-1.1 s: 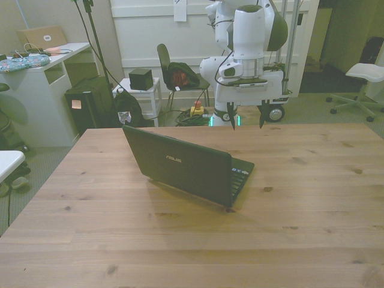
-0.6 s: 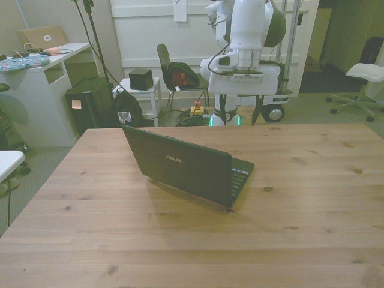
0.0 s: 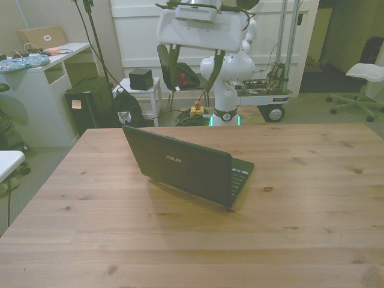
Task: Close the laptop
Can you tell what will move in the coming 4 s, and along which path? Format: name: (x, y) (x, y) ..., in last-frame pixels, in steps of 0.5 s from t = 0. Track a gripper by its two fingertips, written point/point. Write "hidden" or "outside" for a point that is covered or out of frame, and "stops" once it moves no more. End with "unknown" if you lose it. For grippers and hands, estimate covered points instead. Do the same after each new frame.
black ASUS laptop: (190, 167) (190, 167) (190, 167) (190, 167) (190, 167) (190, 167) (192, 163) (199, 159) (200, 167)
gripper: (174, 86)/(205, 91) (126, 93)/(156, 98) (127, 139)/(156, 142) (143, 156)/(172, 158) (145, 155)/(165, 157) (155, 157)/(161, 158) (184, 154)/(184, 154) (232, 139)/(232, 139) (226, 141)/(226, 141)

